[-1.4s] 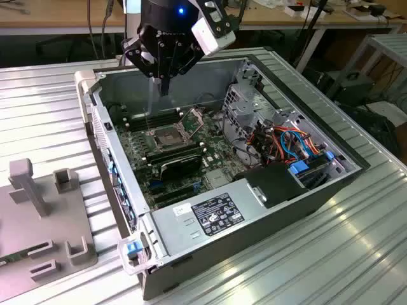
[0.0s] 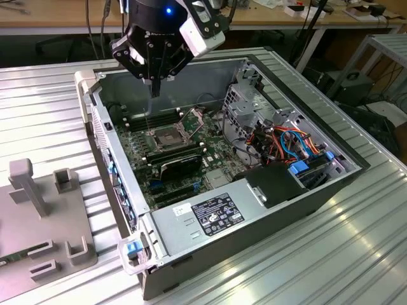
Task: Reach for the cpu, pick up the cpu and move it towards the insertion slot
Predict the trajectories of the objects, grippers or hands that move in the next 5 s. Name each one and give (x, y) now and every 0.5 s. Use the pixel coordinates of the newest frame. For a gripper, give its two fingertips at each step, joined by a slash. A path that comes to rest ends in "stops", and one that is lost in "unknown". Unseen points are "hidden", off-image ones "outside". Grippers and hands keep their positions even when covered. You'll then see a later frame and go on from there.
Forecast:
gripper: (154, 94)/(154, 94) (152, 94)/(151, 94) (149, 95)/(149, 95) (146, 95)/(146, 95) (144, 96)/(143, 96) (142, 96)/(141, 96) (140, 97)/(139, 97) (137, 98)/(137, 98) (135, 98)/(134, 98) (132, 99)/(132, 99) (129, 100)/(129, 100)

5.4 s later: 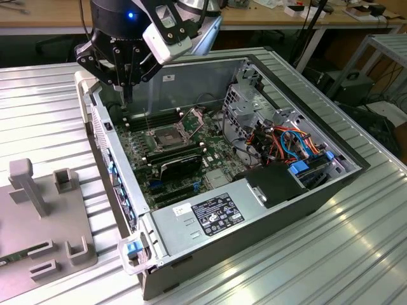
gripper: (127, 100)/(127, 100) (124, 101)/(124, 101) (122, 102)/(121, 102) (118, 103)/(118, 103) (115, 103)/(114, 103) (109, 105)/(108, 105) (103, 106)/(103, 106) (94, 108)/(93, 108) (87, 109)/(87, 109) (82, 110)/(82, 111) (76, 112)/(76, 112)

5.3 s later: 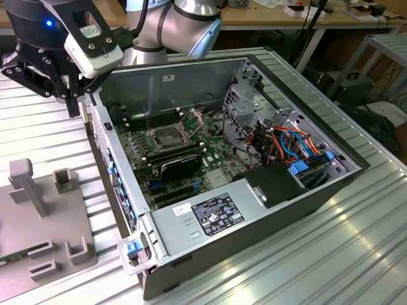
gripper: (74, 112)/(74, 112) (68, 114)/(68, 114) (63, 115)/(62, 115) (57, 116)/(57, 116) (52, 118)/(51, 118) (47, 119)/(46, 119) (39, 121)/(39, 121) (35, 122)/(34, 122) (26, 124)/(25, 124) (17, 126)/(17, 126) (12, 127)/(12, 127)

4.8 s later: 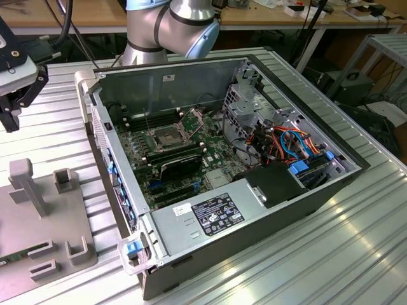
gripper: (14, 126)/(14, 126) (9, 128)/(9, 128) (3, 129)/(2, 129) outside outside outside outside outside outside outside outside

